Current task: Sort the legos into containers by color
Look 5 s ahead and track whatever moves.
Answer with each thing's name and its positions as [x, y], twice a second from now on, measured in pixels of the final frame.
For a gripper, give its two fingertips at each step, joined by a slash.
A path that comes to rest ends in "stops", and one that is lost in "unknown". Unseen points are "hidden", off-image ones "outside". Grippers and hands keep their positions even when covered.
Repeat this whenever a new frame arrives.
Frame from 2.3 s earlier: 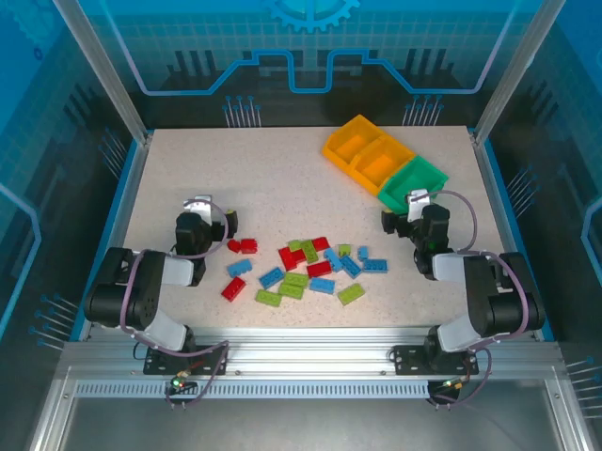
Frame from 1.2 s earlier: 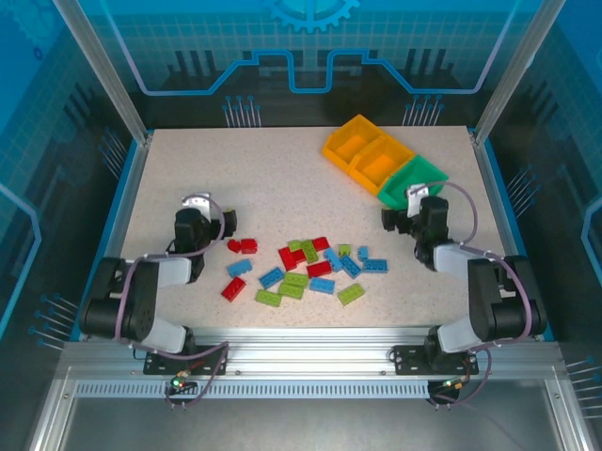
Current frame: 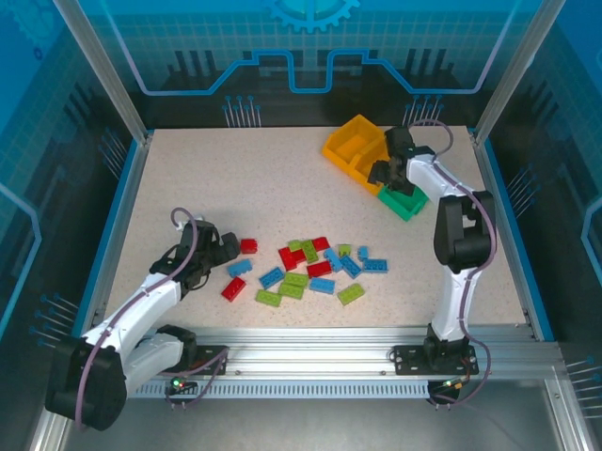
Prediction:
joined orange and green bins: [381, 167] [364, 169] [350, 174] [339, 182] [329, 188] stops
short red brick: [248, 246] [248, 246] hidden hidden hidden hidden hidden [194, 190] hidden hidden hidden
robot's left gripper: [199, 254]/[230, 242] [204, 256]/[234, 244] [209, 258]/[239, 247] [221, 257]/[252, 249] [235, 252]/[262, 247] [243, 249]/[260, 245] [251, 239]/[261, 237] [261, 199]/[272, 197] [213, 206]/[244, 194] [175, 195]/[201, 178] [167, 188]/[190, 173]
robot's right gripper: [376, 180]/[400, 188] [382, 178]/[388, 180] [356, 190]/[362, 190] [344, 199]/[359, 199] [362, 190]/[387, 193] [390, 205]/[416, 211] [390, 225]/[416, 231] [375, 236]/[401, 238] [374, 241]/[400, 243] stops

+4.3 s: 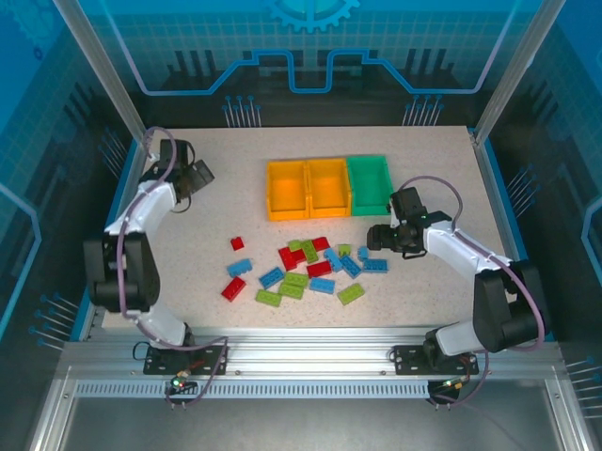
short red brick: hidden hidden [177, 183] hidden hidden hidden hidden hidden [287, 203] stops
robot's left gripper: [175, 194]/[202, 176] [170, 190]/[193, 174] [168, 186]/[189, 174] [174, 186]/[188, 179] [180, 183]/[188, 179] [190, 192]/[199, 188] [226, 183]/[236, 180] [274, 191]/[285, 190] [276, 190]/[294, 188] [269, 196]/[292, 193] [261, 202]/[285, 198]
robot's right gripper: [373, 242]/[399, 244] [372, 240]/[397, 242] [370, 238]/[395, 240] [371, 239]/[397, 242] [371, 239]/[397, 242] [370, 239]/[396, 241] [369, 239]/[395, 242] [357, 243]/[382, 244] [339, 244]/[361, 243] [337, 245]/[358, 244] [339, 250]/[354, 248]

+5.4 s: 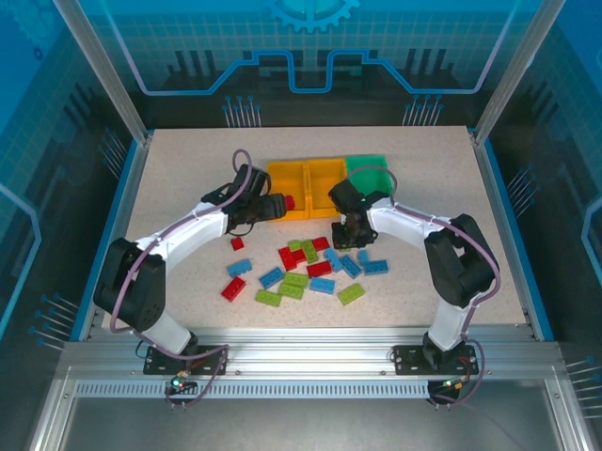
small square green brick: [345, 246] hidden [321, 196] stops
narrow blue brick: [333, 259] [333, 259] [333, 259] [333, 259] [333, 260] [335, 259] [345, 238] [367, 190] [359, 191] stops
robot's left gripper: [254, 210]/[279, 206] [252, 226]/[277, 223] [255, 234]/[281, 231] [252, 242]/[278, 239] [251, 242]/[278, 238] [250, 242]/[277, 238] [249, 243]/[276, 239] [236, 248]/[266, 242] [220, 254]/[250, 244] [222, 250]/[247, 241] [229, 246]/[246, 240]
robot's right gripper: [340, 244]/[349, 243] [323, 199]/[331, 198] [316, 188]/[339, 188] [333, 231]/[351, 226] [322, 258]/[337, 251] [327, 257]/[334, 254] [340, 232]/[346, 231] [365, 183]/[370, 182] [358, 182]/[378, 182] [363, 183]/[388, 183] [367, 185]/[393, 185]

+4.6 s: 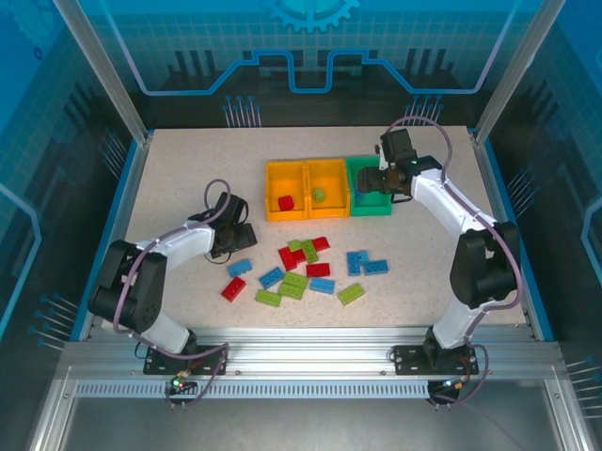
long blue brick: [354, 263] [354, 263] [354, 263] [354, 263] [354, 263] [356, 261] [357, 256] [355, 251] [353, 246] [351, 245] [348, 247]
robot's left gripper: [223, 247]/[247, 239] [231, 245]/[245, 240] [237, 229]/[247, 226] [263, 176]/[274, 174] [273, 186]/[285, 183] [275, 192]/[293, 189] [268, 200]/[287, 197] [270, 210]/[290, 208] stops
robot's right gripper: [364, 183]/[389, 183] [368, 185]/[394, 185] [372, 196]/[398, 195] [357, 241]/[382, 239] [356, 252]/[373, 251] [360, 254]/[367, 253] [365, 229]/[372, 229] [366, 207]/[372, 207] [359, 237]/[369, 237] [360, 243]/[370, 242] [364, 242]/[371, 242]

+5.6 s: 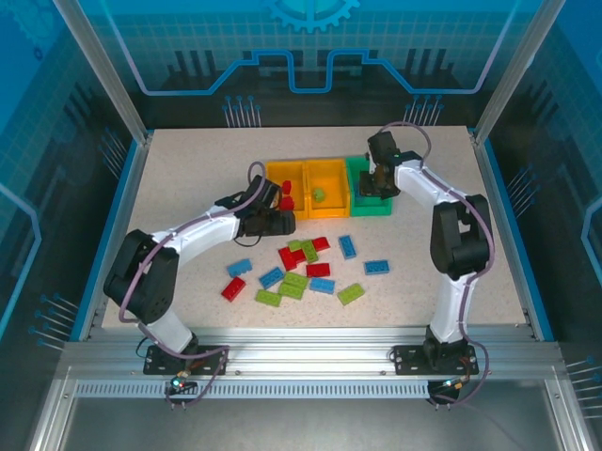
long green brick: [351, 294] [351, 294] [351, 294] [351, 294] [351, 294] hidden hidden hidden [332, 195] stops
robot's left gripper: [263, 227]/[289, 225] [258, 240]/[288, 239] [285, 249]/[314, 262] [336, 279]/[351, 302] [345, 288]/[357, 309] [347, 291]/[352, 300] [329, 216]/[337, 221] [322, 177]/[332, 179] [312, 183]/[340, 187] [316, 198]/[345, 206] [296, 218]/[325, 226]
robot's right gripper: [365, 191]/[373, 191] [357, 191]/[382, 191] [371, 228]/[400, 229] [401, 221]/[431, 231] [399, 224]/[428, 234] [398, 224]/[427, 235] [388, 243]/[416, 251] [372, 256]/[398, 272] [370, 261]/[390, 283] [373, 264]/[387, 282] [380, 273]/[386, 279]

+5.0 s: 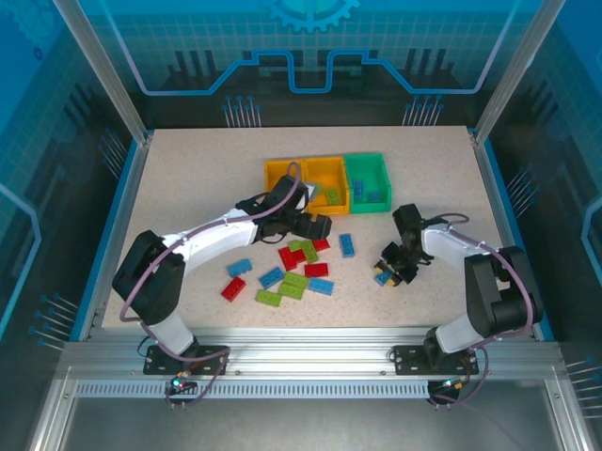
long blue brick: [386, 274] [372, 191] stops
robot's left gripper: [295, 218]/[325, 226] [280, 236]/[310, 241] [260, 249]/[292, 250] [230, 259]/[263, 258] [225, 264]/[258, 265] [228, 262]/[258, 267] [230, 252]/[259, 260] [225, 263]/[251, 279] [228, 259]/[249, 275] [237, 265]/[247, 271] [242, 252]/[249, 256]
robot's right gripper: [380, 272]/[386, 279] [367, 187]/[375, 190] [364, 183]/[373, 183] [358, 184]/[379, 184] [360, 176]/[384, 177] [368, 179]/[393, 182] [373, 178]/[398, 182] [373, 179]/[398, 184] [371, 181]/[396, 186] [371, 183]/[396, 187] [376, 189]/[398, 193]

